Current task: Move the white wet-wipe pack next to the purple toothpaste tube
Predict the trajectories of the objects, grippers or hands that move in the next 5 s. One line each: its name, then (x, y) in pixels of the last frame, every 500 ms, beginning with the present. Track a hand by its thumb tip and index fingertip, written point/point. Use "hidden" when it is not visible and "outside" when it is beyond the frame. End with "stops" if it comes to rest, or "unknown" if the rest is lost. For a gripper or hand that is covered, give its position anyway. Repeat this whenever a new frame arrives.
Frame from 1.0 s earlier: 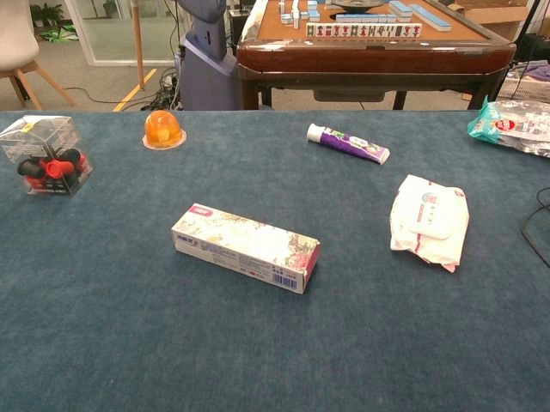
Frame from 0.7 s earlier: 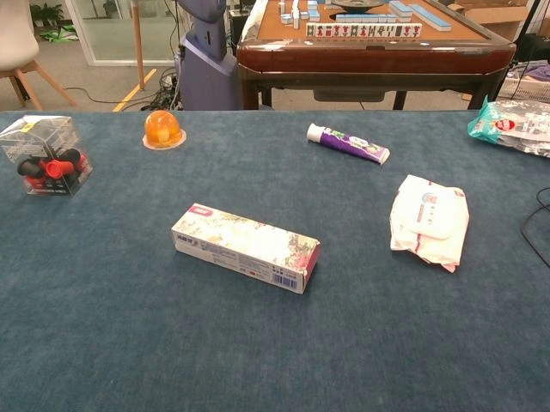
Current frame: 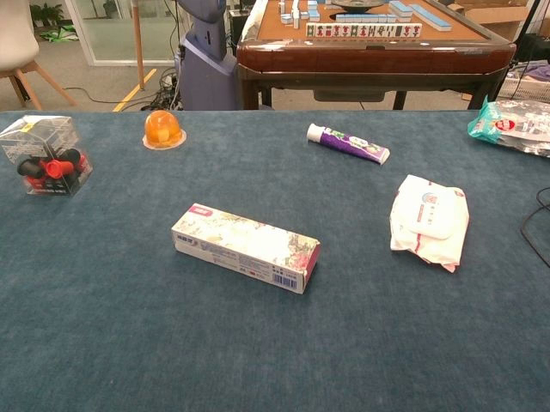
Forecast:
white wet-wipe pack: (429, 221) (429, 221) (429, 221) (428, 221) (416, 217) (387, 207) (355, 200) (332, 193) (318, 187) (310, 184) (308, 184)
five-fingered robot hand: outside (548, 189)/(497, 114) (496, 210)/(435, 142) (472, 221)/(411, 156) (448, 219)/(389, 157) (416, 210)/(359, 153) (384, 206)/(329, 149) (362, 198)/(307, 144) (349, 188)/(297, 131) (341, 178)/(291, 119) (362, 156)/(311, 88)

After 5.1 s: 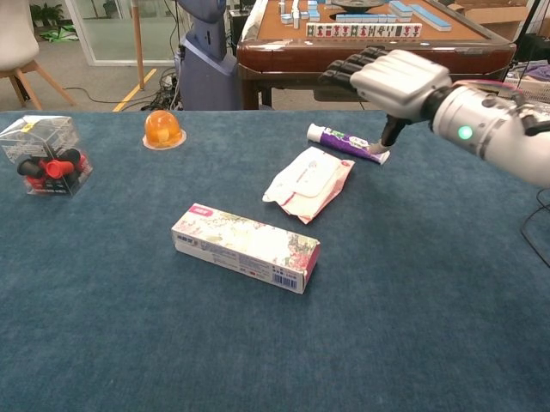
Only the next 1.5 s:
five-fingered robot hand: (370, 150)/(319, 79) (548, 101)/(510, 23) outside outside

